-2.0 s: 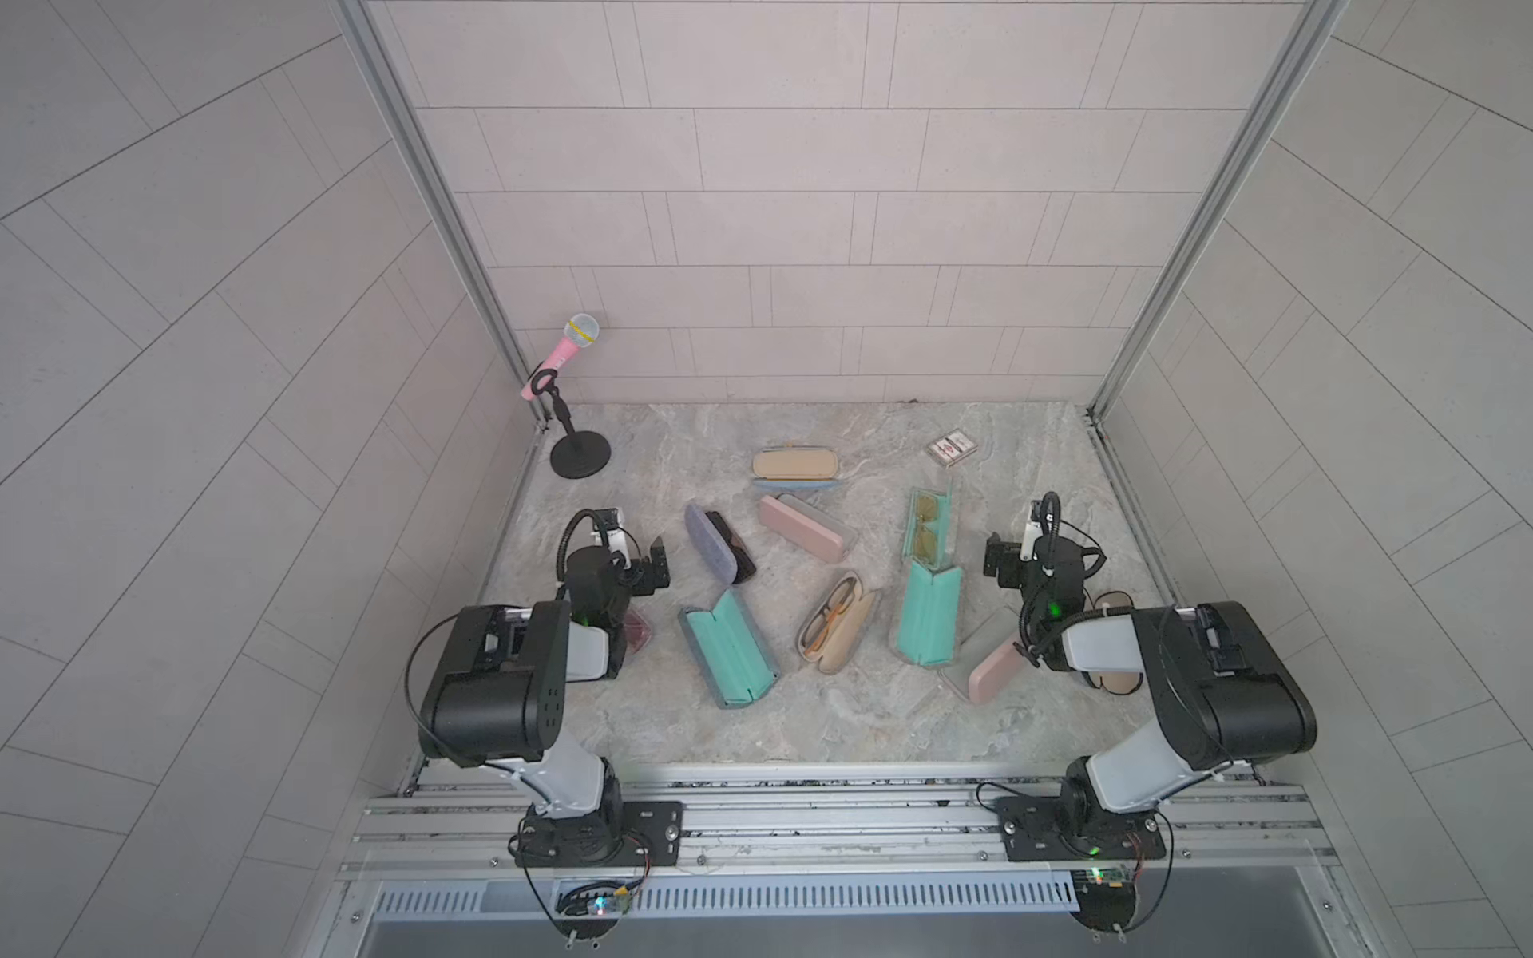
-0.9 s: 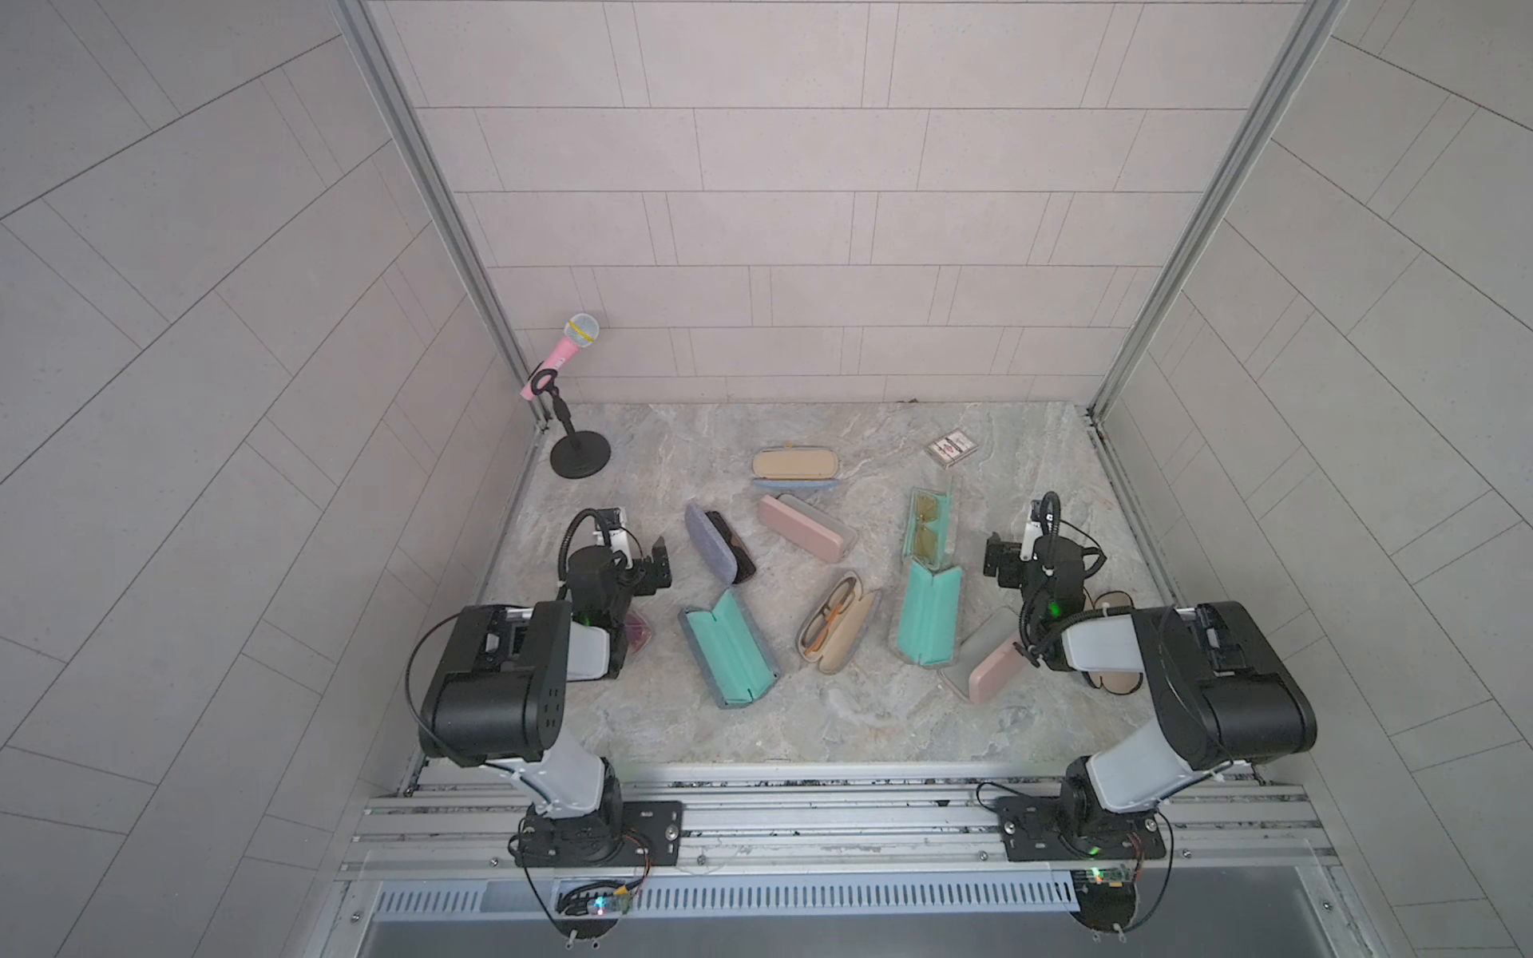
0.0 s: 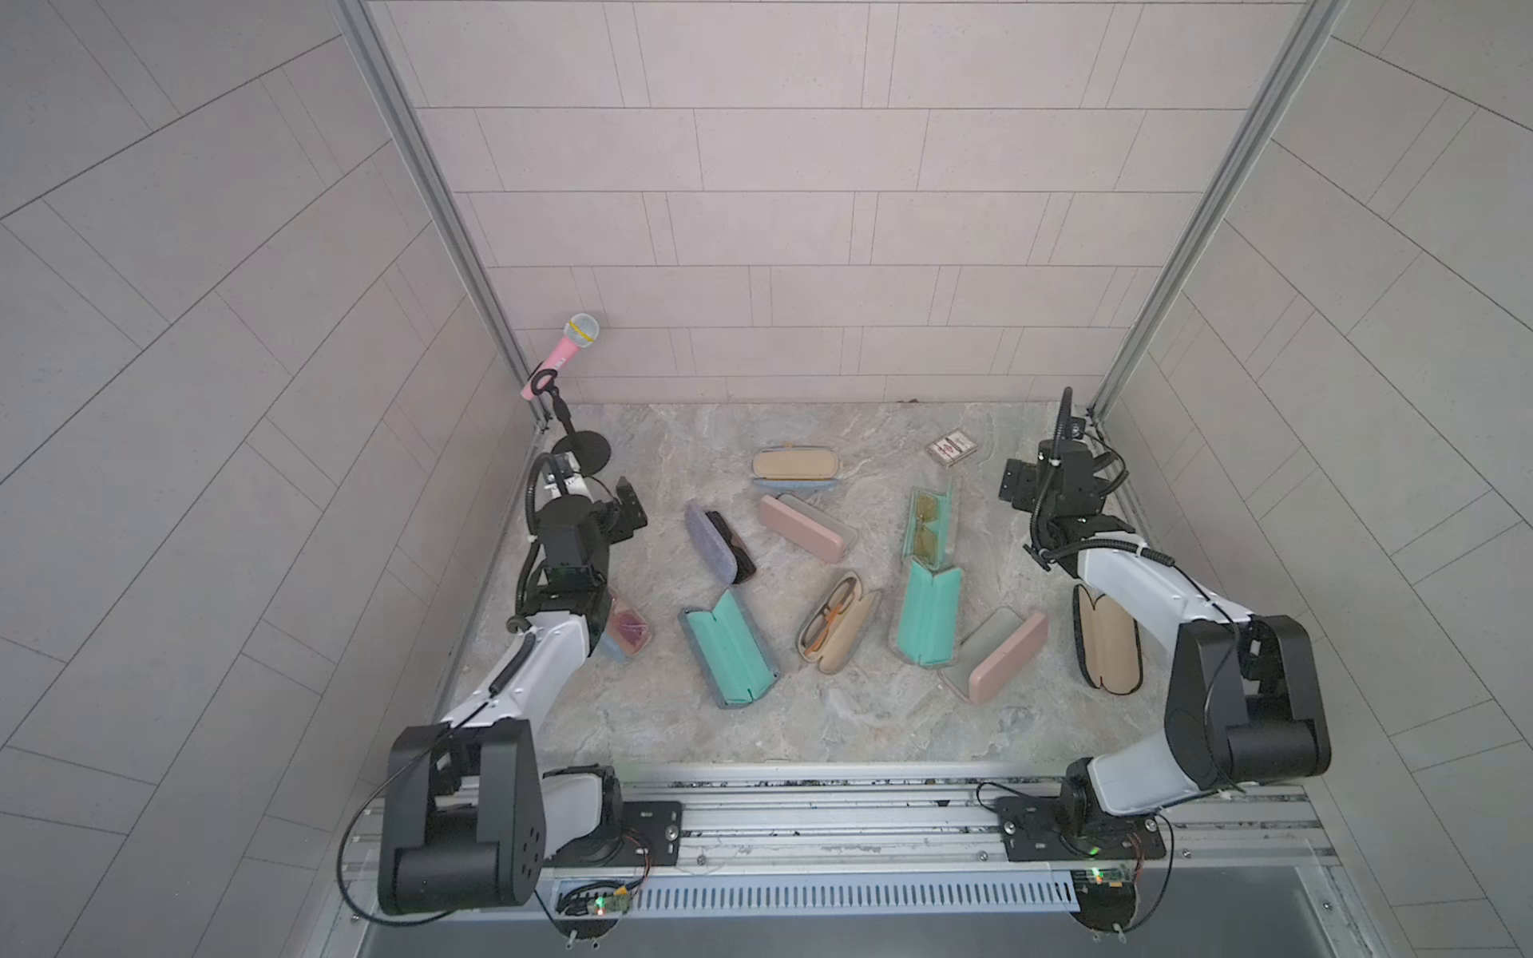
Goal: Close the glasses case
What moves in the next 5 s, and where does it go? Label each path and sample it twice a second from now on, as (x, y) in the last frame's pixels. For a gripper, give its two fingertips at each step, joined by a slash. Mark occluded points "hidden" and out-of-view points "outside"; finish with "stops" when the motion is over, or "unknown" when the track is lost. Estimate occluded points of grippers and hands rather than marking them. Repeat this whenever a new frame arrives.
left gripper: (642, 517)/(623, 486) (637, 503)/(616, 472) (716, 525)/(695, 493) (732, 538)/(713, 505) (726, 555)/(711, 520) (707, 570)/(692, 532) stops
right gripper: (1004, 496)/(1013, 467) (1037, 505)/(1051, 472) (980, 544)/(982, 508) (875, 554)/(871, 521) (815, 549)/(806, 520) (798, 544)/(788, 520) (805, 542)/(795, 521) (812, 541)/(802, 524) (811, 534)/(803, 519) stops

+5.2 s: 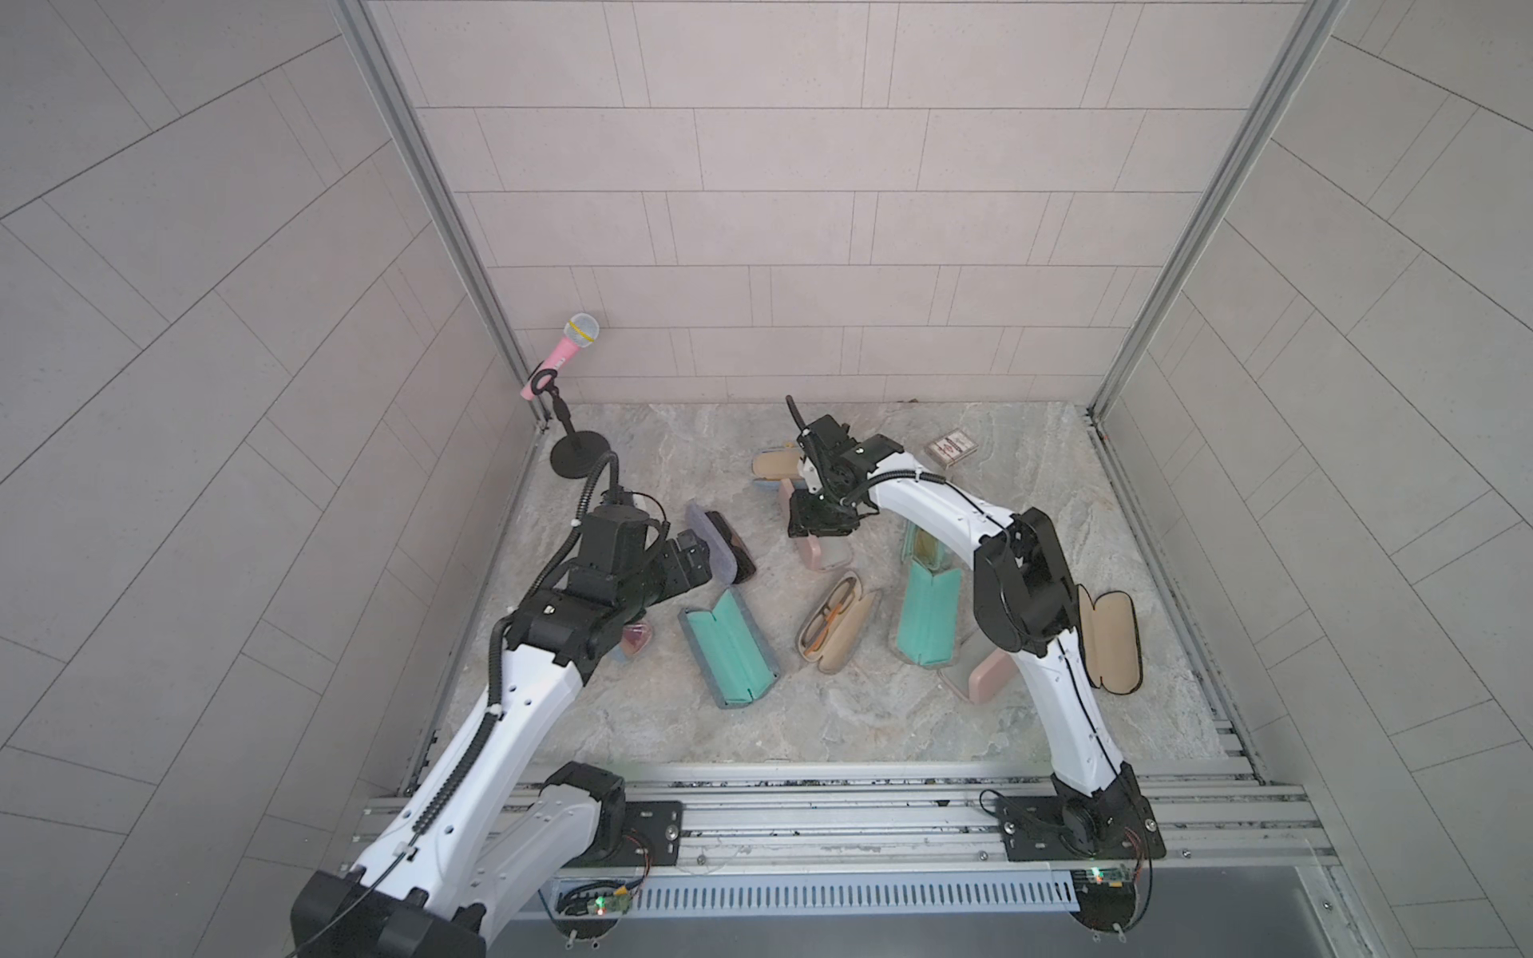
left gripper: (709, 572)/(697, 536) (730, 556)/(722, 523) (763, 541)/(758, 520) (785, 536)/(780, 525) (797, 531)/(792, 522) (806, 530)/(802, 520) (810, 529)/(806, 517) (800, 516)/(798, 491) (768, 520)/(765, 484) (721, 548)/(712, 510) (717, 560)/(710, 522)
right gripper: (800, 532)/(798, 517) (845, 517)/(844, 501) (867, 518)/(864, 505) (859, 532)/(857, 520) (855, 539)/(853, 527) (855, 541)/(853, 529) (851, 540)/(850, 527) (830, 534)/(836, 514) (804, 534)/(838, 512) (785, 539)/(861, 525) (789, 540)/(862, 529)

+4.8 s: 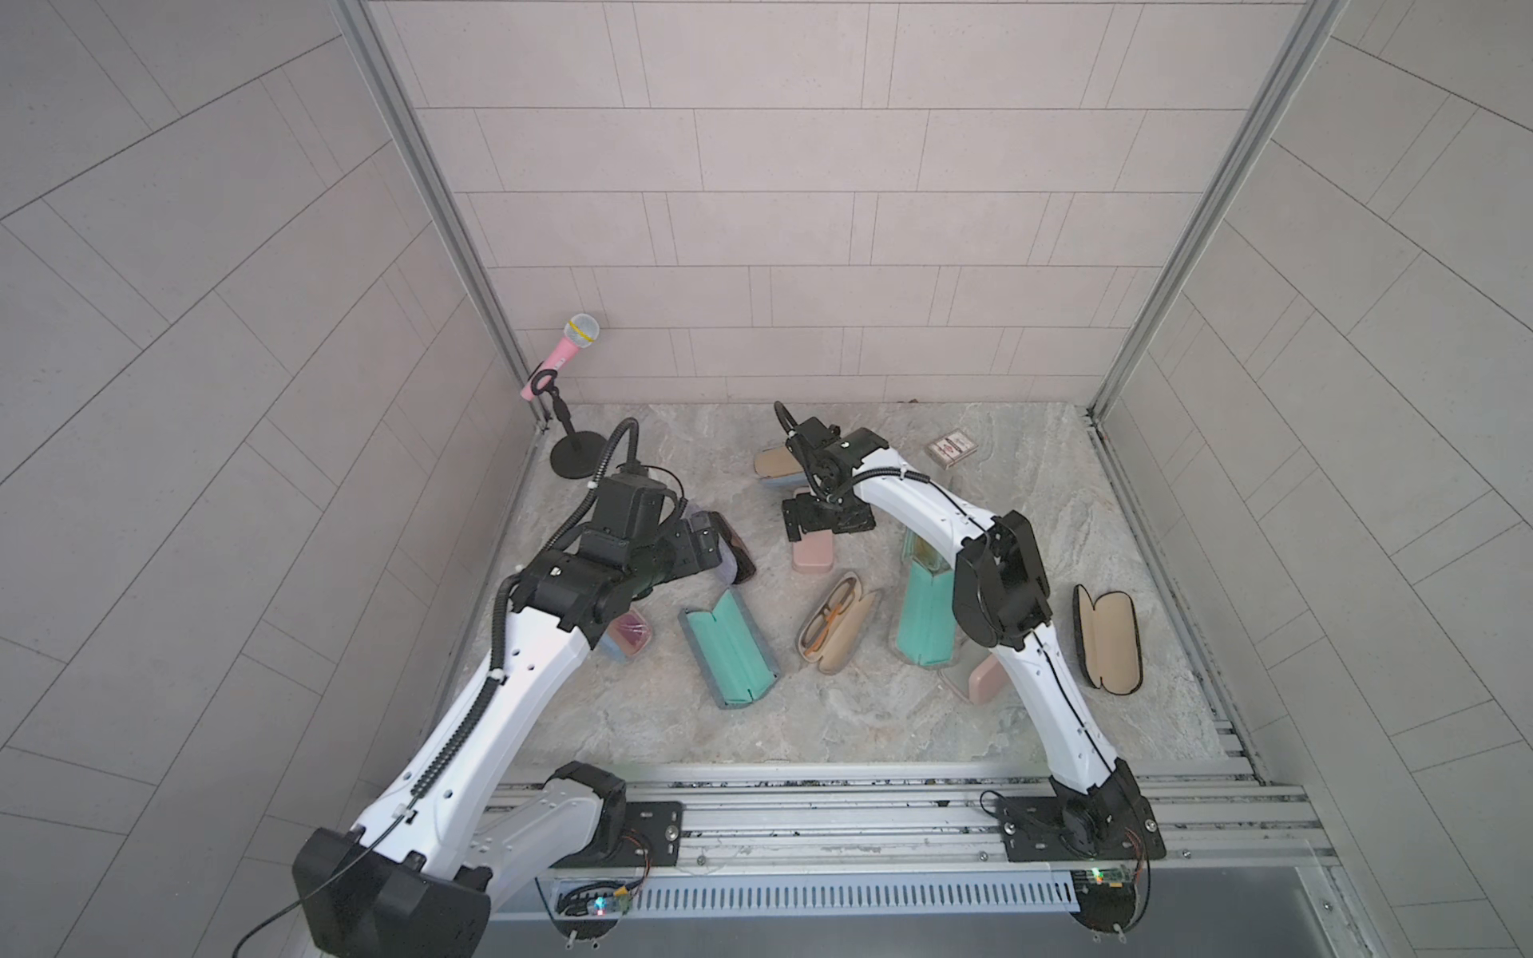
pink glasses case: (812, 529) (812, 529) (816, 529) (879, 529) (956, 529) (1034, 529) (1051, 529) stops
left gripper: (716, 558)/(709, 520) (719, 563)/(711, 525) (723, 565)/(713, 526) (729, 563)/(720, 525) (736, 559)/(727, 523) (743, 556)/(734, 520) (748, 548)/(739, 512) (752, 539)/(743, 503) (715, 548)/(740, 522) (692, 551)/(738, 534) (695, 548)/(731, 536)
right gripper: (790, 536)/(867, 525) (788, 546)/(855, 536) (796, 544)/(845, 536) (857, 539)/(903, 539) (931, 532)/(978, 542) (1006, 526)/(1053, 545) (1017, 523)/(1074, 548) (1013, 522)/(1080, 551) (958, 531)/(1022, 546) (925, 536)/(987, 544) (925, 536)/(987, 544)

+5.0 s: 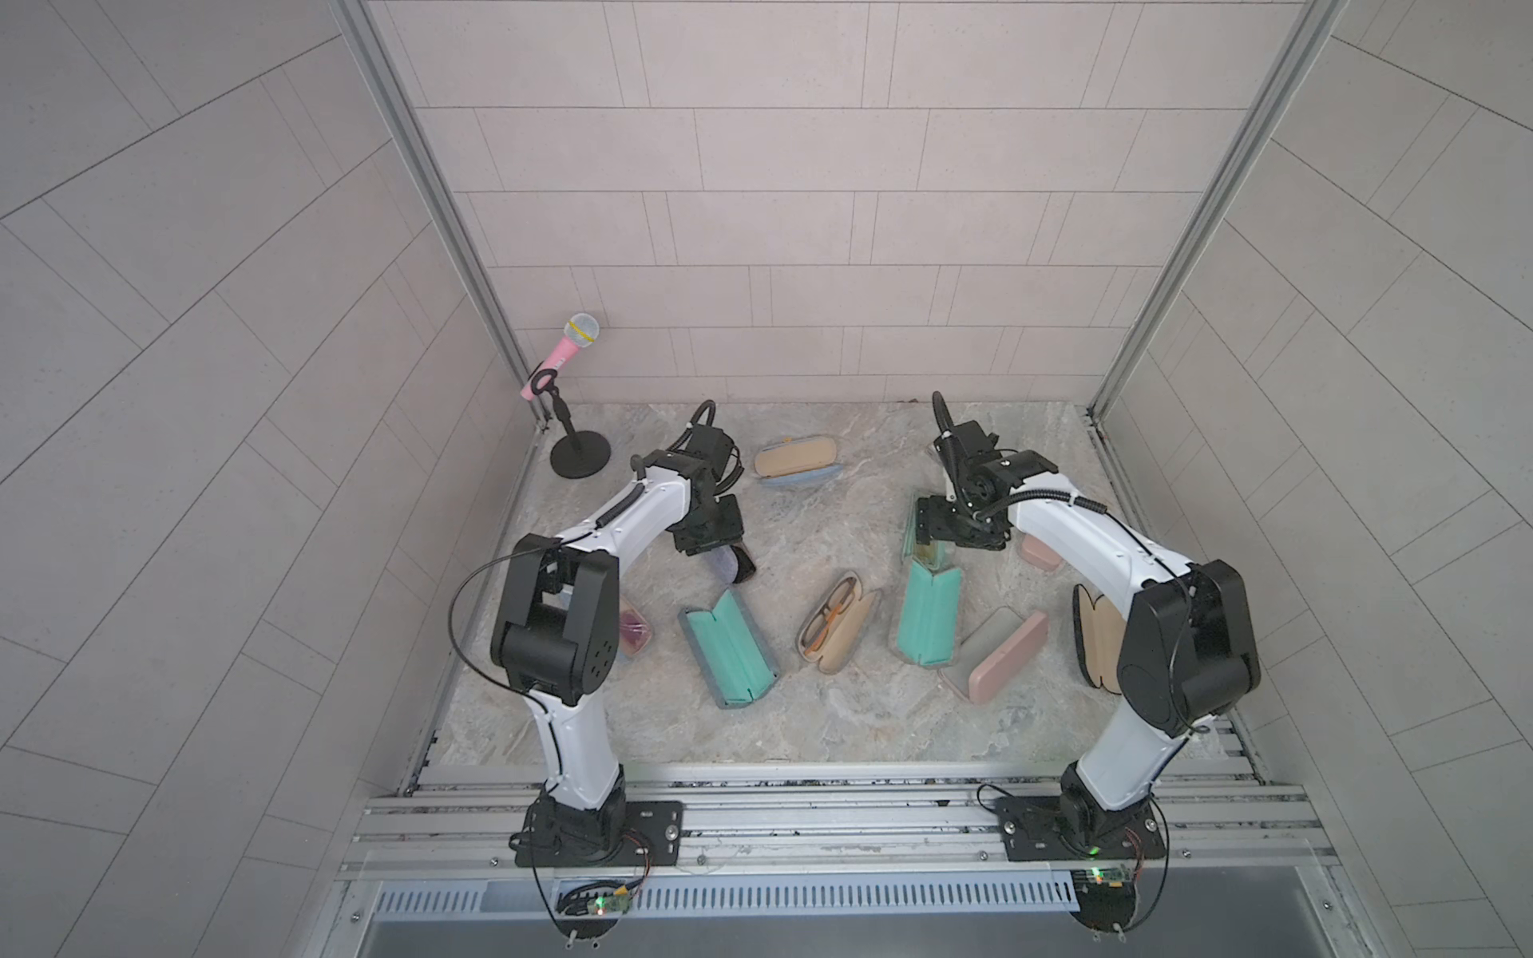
lavender glasses case with dark sunglasses: (721, 541) (733, 544) (745, 541) (788, 536) stops
left gripper: (695, 548)/(731, 536) (711, 544)/(728, 539) (723, 544)/(735, 539) (766, 539)/(778, 534) (778, 541)/(790, 536) (769, 536)/(785, 531) (754, 531)/(772, 526) (727, 532)/(741, 526) (745, 542)/(757, 535) (759, 545)/(769, 538) (767, 546)/(776, 539)
right gripper: (925, 536)/(987, 544) (917, 532)/(977, 539) (913, 527)/(968, 532) (905, 529)/(946, 532) (881, 534)/(908, 529) (866, 529)/(883, 523) (849, 526)/(857, 518) (832, 536)/(834, 524) (825, 542)/(825, 530) (819, 543)/(817, 531) (812, 546)/(810, 534)

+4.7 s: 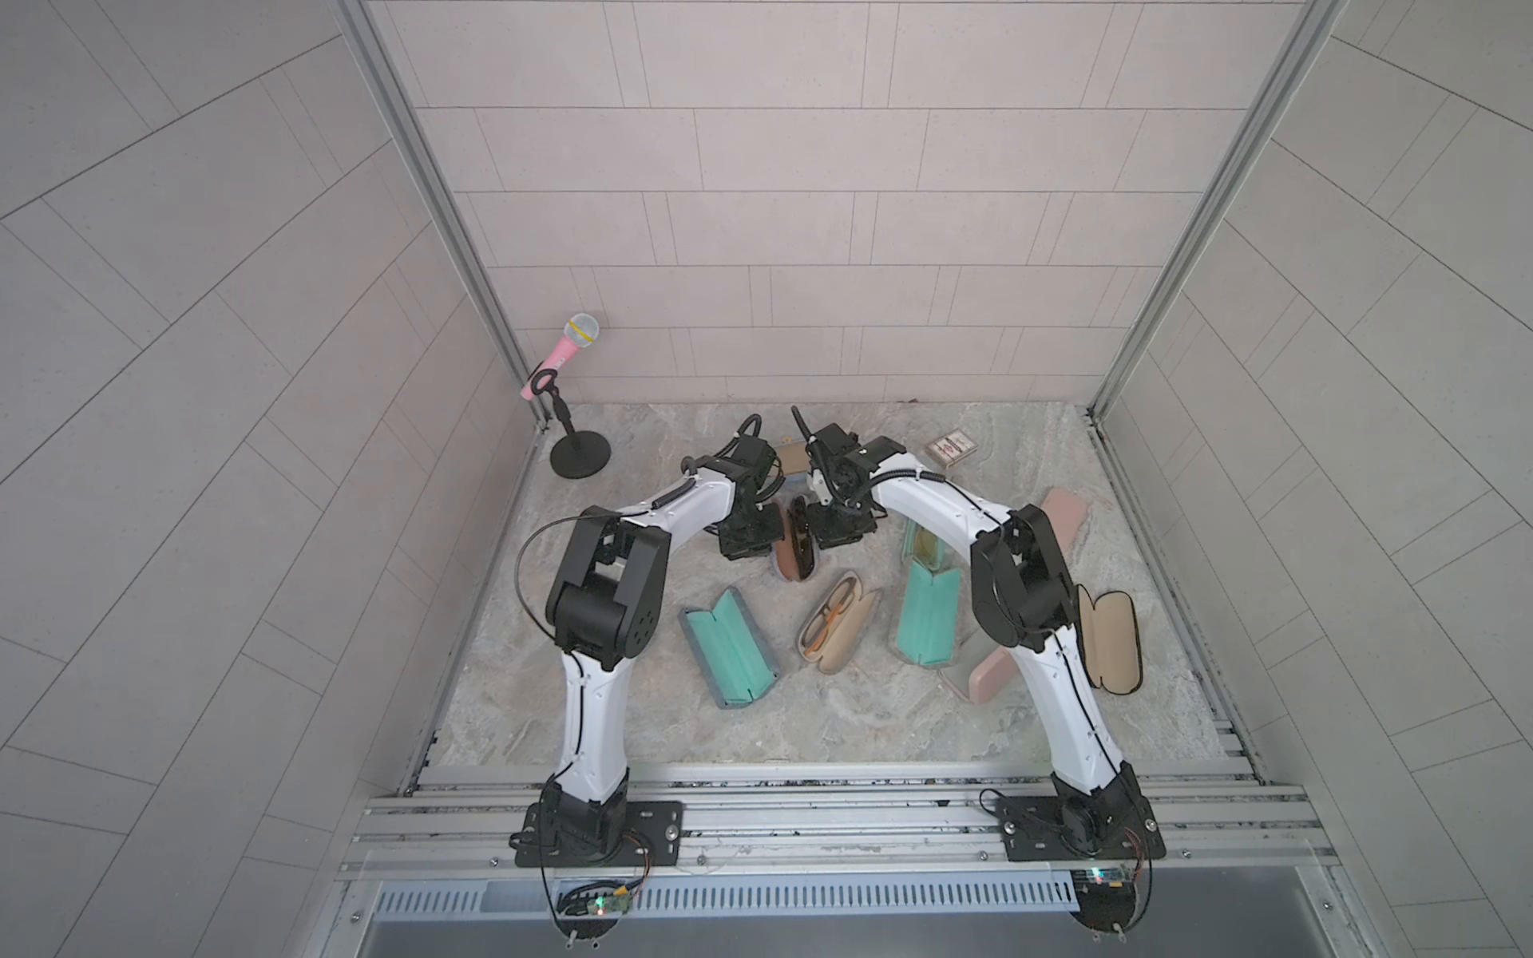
lavender glasses case with dark sunglasses: (793, 539) (792, 540) (791, 541) (795, 541) (795, 541) (796, 541) (761, 517) (686, 494) (642, 517) (614, 527) (616, 527)
left gripper: (764, 546)/(774, 539) (769, 546)/(778, 539) (772, 543)/(781, 536) (763, 531)/(789, 525) (763, 540)/(812, 532) (776, 548)/(818, 544) (746, 524)/(776, 520) (671, 502)/(701, 494) (628, 525)/(656, 515) (597, 536)/(630, 523) (599, 534)/(646, 510)
right gripper: (817, 544)/(814, 532) (809, 548)/(808, 536) (810, 549)/(810, 537) (848, 541)/(847, 527) (883, 543)/(881, 526) (891, 562)/(889, 545) (890, 566)/(888, 549) (888, 572)/(885, 557) (884, 581)/(882, 567) (878, 584)/(876, 569) (869, 574)/(867, 552)

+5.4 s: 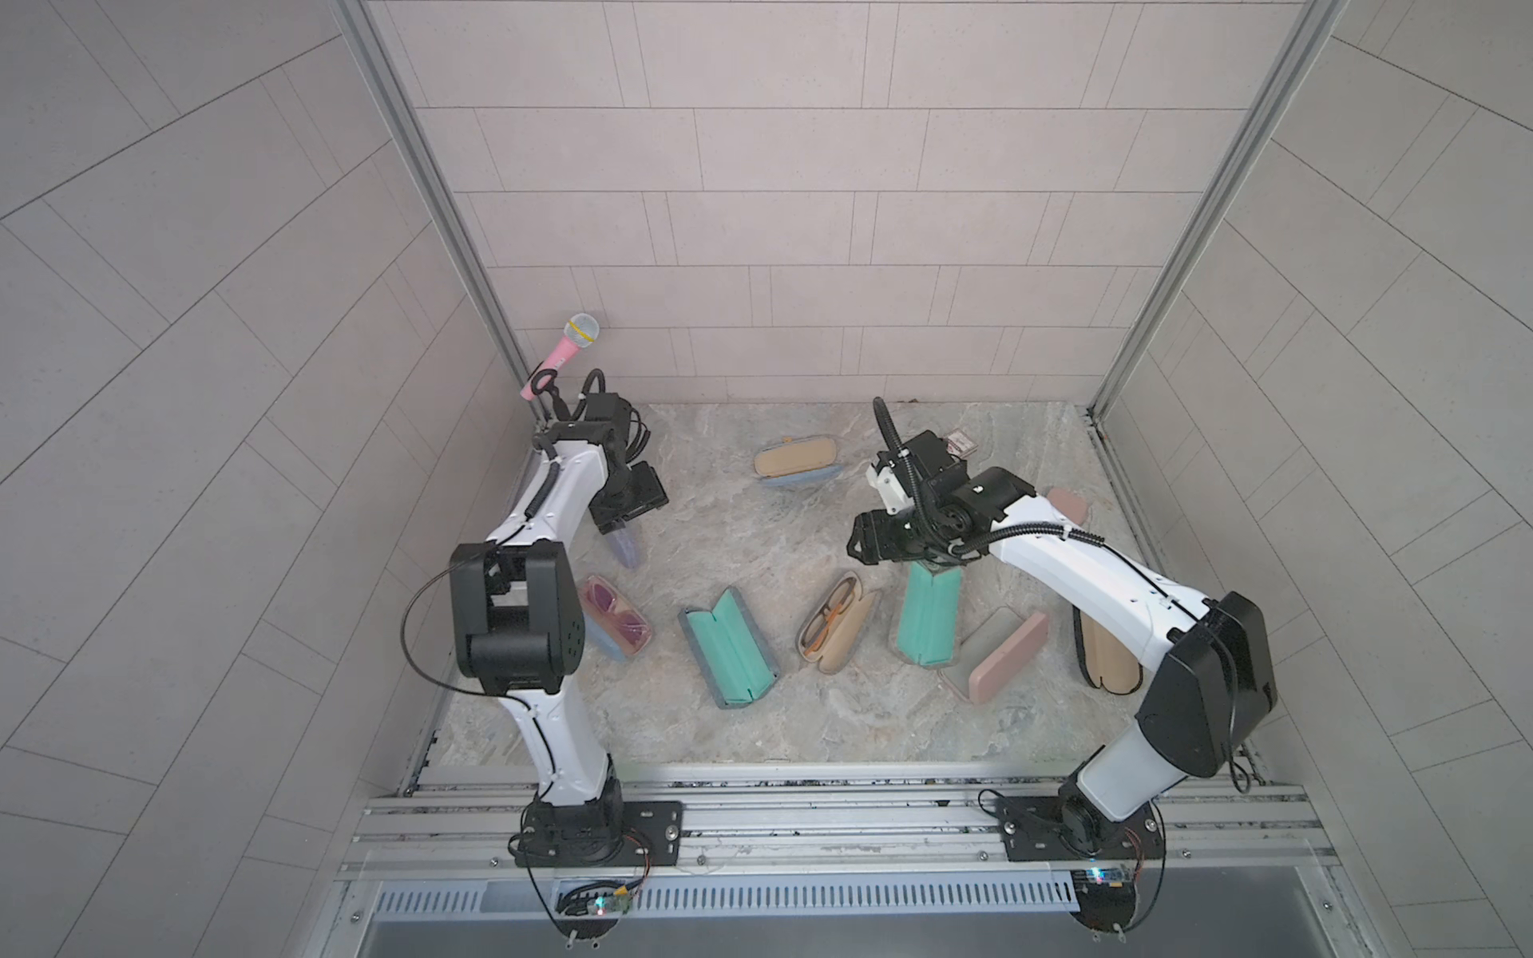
blue glasses case with tan lining: (798, 462) (798, 462) (798, 462) (798, 462) (798, 462) (797, 465) (801, 482) (811, 510) (814, 532) stops
left gripper: (606, 527)/(661, 498) (622, 554)/(681, 527) (635, 579)/(695, 552) (635, 587)/(695, 560) (636, 590)/(696, 565) (638, 593)/(697, 570) (640, 596)/(698, 572) (644, 596)/(702, 573) (654, 596)/(710, 575) (681, 579)/(729, 560) (712, 556)/(752, 541)
right gripper: (858, 560)/(858, 532) (817, 518)/(828, 491) (790, 482)/(808, 458) (812, 474)/(822, 448) (816, 473)/(826, 451) (819, 473)/(825, 458) (826, 486)/(831, 474) (838, 508)/(843, 496) (842, 522)/(847, 510) (852, 522)/(856, 510) (863, 518)/(866, 506)

